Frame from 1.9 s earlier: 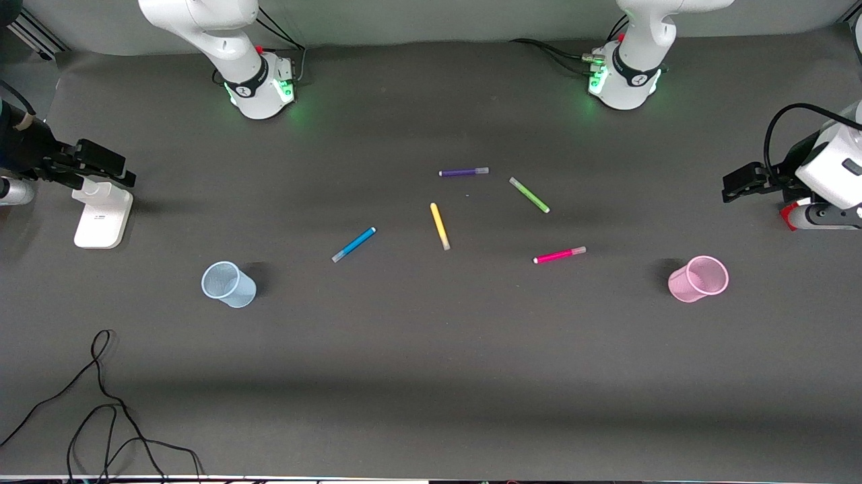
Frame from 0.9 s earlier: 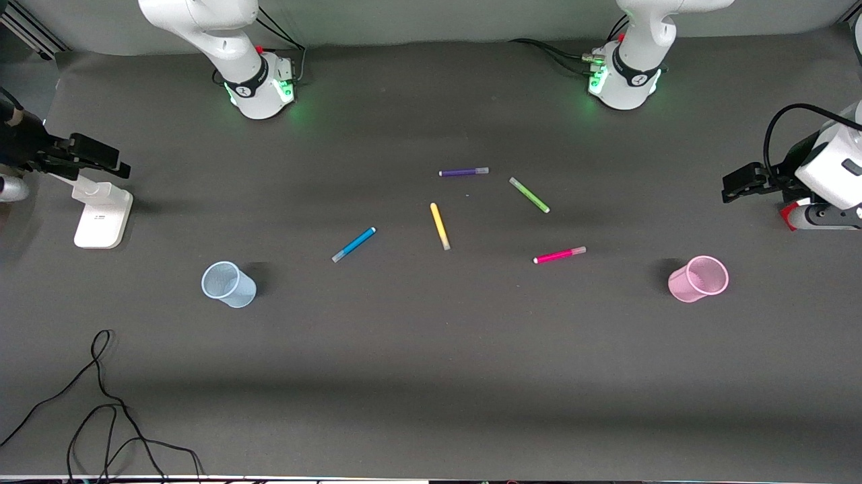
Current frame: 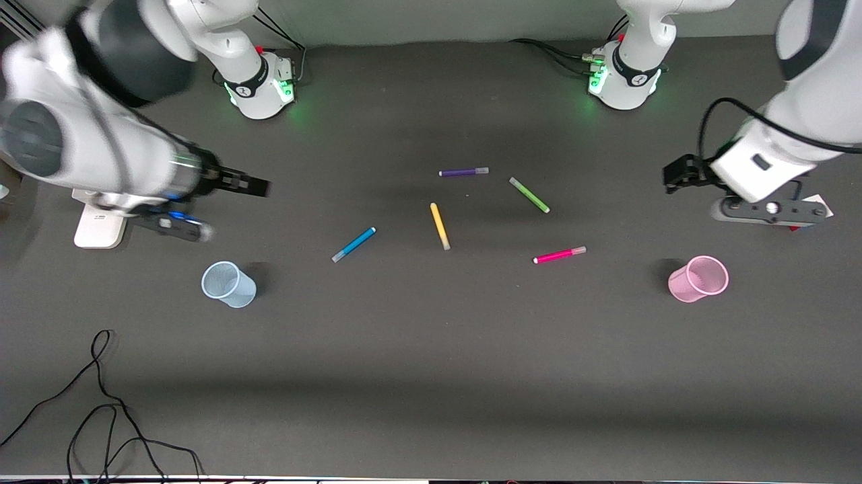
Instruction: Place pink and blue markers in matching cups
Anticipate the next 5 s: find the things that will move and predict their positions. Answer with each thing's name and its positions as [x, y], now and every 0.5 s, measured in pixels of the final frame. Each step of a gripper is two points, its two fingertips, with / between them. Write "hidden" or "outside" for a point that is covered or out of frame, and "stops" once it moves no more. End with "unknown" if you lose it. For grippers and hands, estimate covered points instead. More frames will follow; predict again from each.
blue marker: [354, 245] [354, 245] [354, 245] [354, 245] [354, 245] [355, 245] [354, 245] [295, 246] [204, 242] [202, 246] [218, 253]
pink marker: [559, 255] [559, 255] [559, 255] [559, 255] [559, 255] [559, 255] [559, 255] [559, 255] [559, 254] [562, 260] [601, 263]
robot's left gripper: [669, 189]/[724, 192] [613, 191]/[658, 167] [600, 212]/[621, 170] [603, 235]/[601, 190] [591, 240]/[586, 203] [578, 260]/[571, 226] [569, 265]/[563, 232] [565, 268]/[560, 236] [563, 262]/[560, 245] [563, 263]/[562, 256] [604, 273]/[603, 266]
robot's right gripper: [226, 175]/[269, 188] [280, 197]/[317, 217] [329, 226]/[358, 248] [351, 231]/[373, 258] [356, 223]/[375, 250] [362, 230]/[372, 246] [366, 235]/[369, 240] [321, 240]/[325, 246] [189, 219]/[194, 225] [207, 227]/[212, 231] [224, 234]/[229, 237]

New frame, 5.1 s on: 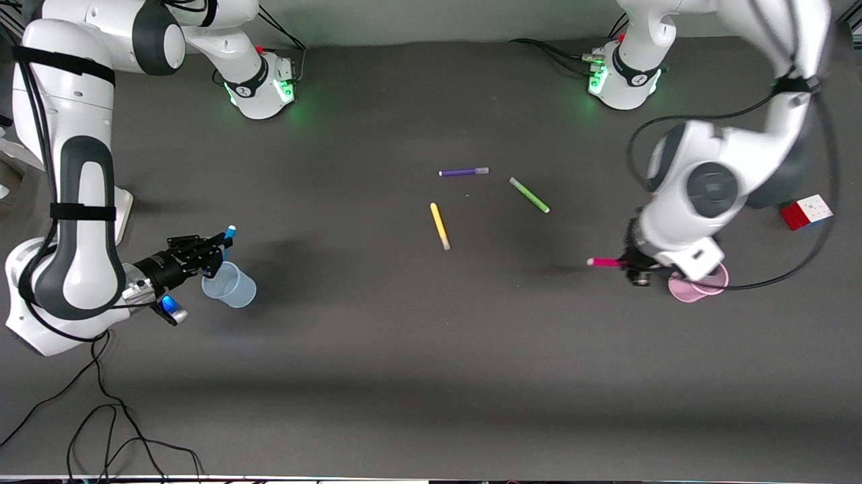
blue marker: [221, 254] [218, 261] [223, 269] [227, 277] stops
pink marker: [616, 263] [706, 239] [723, 239] [740, 238] [721, 247] [711, 255] [707, 263] [702, 270] stops
robot's left gripper: [626, 268]/[625, 261] [712, 251]/[717, 244] [749, 232]/[757, 230] [739, 240]/[747, 238] [716, 250]/[723, 249] [702, 260]/[709, 259] [702, 266]/[710, 265] [699, 276]/[733, 271] [740, 273]/[786, 268] [789, 242]/[845, 237] [777, 212]/[834, 208]
robot's right gripper: [226, 236]/[231, 240] [222, 243]/[227, 246] [226, 249]/[231, 252] [231, 253]/[239, 259] [210, 254]/[233, 273] [137, 247]/[162, 262] [92, 245]/[130, 252] [91, 216]/[137, 218] [105, 204]/[150, 209] [104, 196]/[150, 196] [78, 187]/[121, 190]

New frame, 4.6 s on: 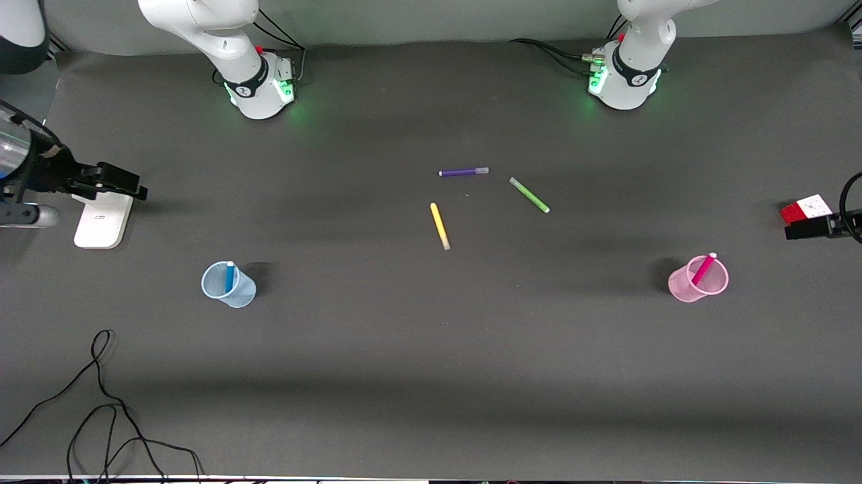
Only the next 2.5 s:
robot's left gripper: [789, 234]/[847, 229] [763, 199]/[821, 196] [746, 191]/[804, 190] stops
robot's right gripper: [97, 194]/[142, 194] [81, 189]/[124, 192] [76, 193]/[118, 198] [77, 186]/[121, 187] [78, 181]/[126, 178] [71, 161]/[120, 156]

